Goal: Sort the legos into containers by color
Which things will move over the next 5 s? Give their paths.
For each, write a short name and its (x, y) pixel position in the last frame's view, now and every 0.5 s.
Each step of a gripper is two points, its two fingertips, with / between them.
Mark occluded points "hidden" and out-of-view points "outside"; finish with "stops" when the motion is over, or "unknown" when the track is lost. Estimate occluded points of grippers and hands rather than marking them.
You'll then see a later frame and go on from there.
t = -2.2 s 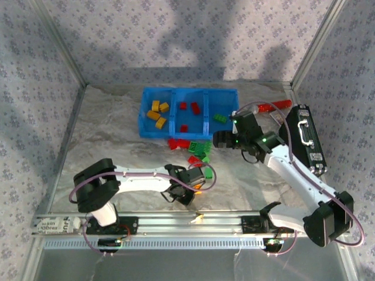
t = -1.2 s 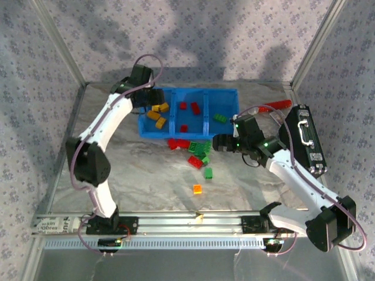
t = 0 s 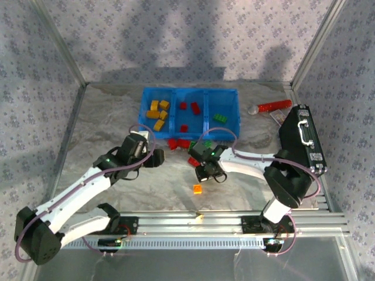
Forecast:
small yellow lego brick: (197, 189) (197, 189) (197, 189) (197, 189) hidden hidden hidden (150, 129) stops
robot's left gripper: (145, 155)/(161, 155) (149, 160)/(165, 161) (168, 172)/(183, 177) (193, 175)/(207, 182) (192, 185)/(205, 193) (193, 189)/(198, 192) (156, 130)/(162, 130) (135, 102)/(153, 100) (145, 138)/(162, 139) (140, 163)/(156, 162) (141, 165)/(157, 164)
robot's right gripper: (202, 177)/(212, 174) (205, 153)/(212, 151) (211, 115)/(232, 114) (218, 135)/(240, 133) (237, 134)/(259, 137) (241, 136)/(263, 140) (239, 138)/(260, 142) (226, 144)/(247, 146) (209, 152)/(225, 150) (197, 154)/(209, 153) (203, 158)/(212, 157)

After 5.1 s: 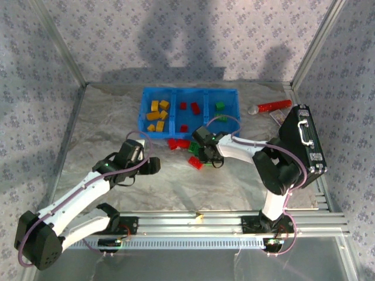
small green lego brick: (207, 162) (214, 164) hidden hidden (229, 124) stops
long red lego brick: (196, 163) (196, 163) (196, 163) hidden hidden hidden hidden hidden hidden (194, 114) (194, 114)
robot's left gripper: (141, 165)/(157, 164) (141, 165)/(157, 164) (148, 165)/(164, 166) (170, 167)/(185, 172) (191, 158)/(206, 166) (190, 157)/(204, 166) (189, 160)/(202, 169) (179, 155)/(188, 161) (166, 113)/(177, 115) (174, 110)/(193, 115) (154, 153)/(171, 156)
robot's right gripper: (205, 159)/(214, 159) (212, 160)/(218, 161) (220, 130)/(227, 131) (219, 111)/(238, 112) (220, 138)/(241, 138) (234, 141)/(255, 144) (237, 142)/(258, 145) (239, 140)/(260, 144) (237, 141)/(257, 145) (236, 142)/(256, 146) (216, 150)/(229, 150)

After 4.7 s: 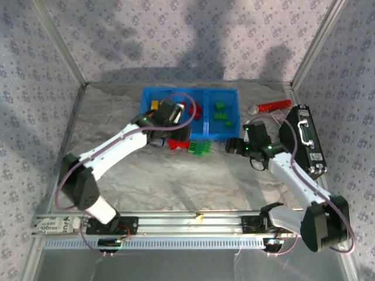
long green lego brick: (207, 148) (207, 148) (207, 149) (212, 153) (220, 161) (221, 163) (226, 165) (226, 145) (222, 117) (224, 115) (225, 114)
robot's left gripper: (167, 128)/(186, 132) (149, 159)/(166, 160) (146, 163)/(163, 164) (146, 163)/(163, 164) (147, 161)/(164, 162) (148, 161)/(165, 161) (148, 161)/(165, 162) (148, 159)/(165, 160) (155, 162)/(171, 164) (175, 155)/(190, 158) (190, 157)/(203, 161)
robot's right gripper: (229, 146)/(247, 148) (210, 146)/(221, 147) (207, 145)/(215, 146) (210, 148)/(216, 149) (223, 159)/(234, 160) (219, 159)/(232, 161) (224, 163)/(230, 163) (224, 140)/(229, 141) (217, 105)/(234, 108) (218, 120)/(238, 121) (228, 127)/(248, 131)

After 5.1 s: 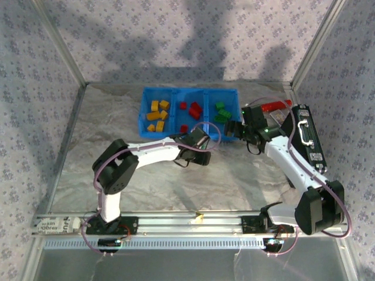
long green lego brick: hidden hidden hidden hidden hidden (213, 118) (219, 127) stops
robot's left gripper: (192, 156)/(205, 160) (193, 155)/(206, 159) (197, 153)/(204, 156) (203, 150)/(208, 152) (222, 114)/(228, 116) (209, 103)/(224, 106) (207, 112)/(223, 118) (211, 113)/(227, 120) (180, 61)/(199, 70) (127, 79)/(152, 90) (136, 144)/(155, 146)
robot's right gripper: (229, 129)/(248, 132) (234, 130)/(253, 134) (234, 130)/(252, 134) (242, 132)/(260, 137) (245, 137)/(262, 143) (244, 138)/(261, 144) (240, 140)/(257, 146) (236, 142)/(253, 147) (235, 146)/(252, 149) (234, 147)/(251, 151) (223, 144)/(241, 146)

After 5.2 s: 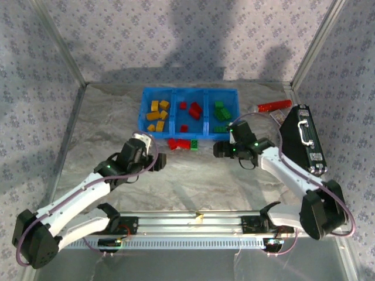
green square lego brick: (194, 145) hidden hidden hidden hidden hidden hidden (215, 119) stops
robot's left gripper: (145, 154)/(163, 156) (149, 163)/(166, 165) (144, 163)/(161, 165) (143, 165)/(160, 167) (144, 164)/(162, 166) (153, 155)/(170, 157) (158, 150)/(175, 151) (163, 144)/(177, 144) (167, 144)/(172, 144) (180, 129)/(186, 130) (182, 121)/(199, 125)
robot's right gripper: (217, 151)/(233, 151) (194, 150)/(208, 149) (188, 145)/(200, 144) (191, 146)/(201, 146) (195, 147)/(201, 147) (217, 123)/(223, 124) (217, 116)/(235, 117) (219, 124)/(238, 125) (224, 128)/(243, 130) (225, 129)/(244, 132) (230, 133)/(249, 136)

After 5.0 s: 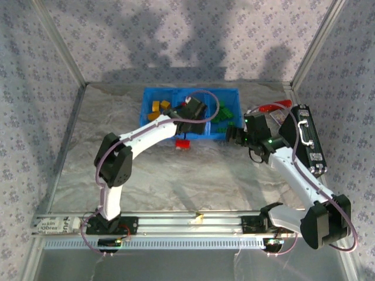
long red lego brick: (183, 143) hidden hidden (182, 148) (182, 150) (182, 153) (181, 157) (181, 158) hidden hidden (194, 119)
robot's left gripper: (182, 122)/(199, 126) (176, 143)/(193, 147) (172, 143)/(189, 145) (177, 141)/(192, 144) (179, 144)/(189, 146) (174, 147)/(188, 149) (178, 153)/(192, 159) (180, 157)/(186, 160) (185, 145)/(190, 148) (200, 105)/(206, 107) (190, 105)/(206, 110)
robot's right gripper: (230, 134)/(249, 136) (230, 135)/(248, 138) (230, 136)/(248, 140) (231, 136)/(249, 139) (232, 136)/(250, 139) (232, 135)/(250, 138) (233, 137)/(251, 140) (234, 138)/(252, 142) (236, 137)/(254, 142) (236, 138)/(254, 143) (236, 140)/(254, 145)

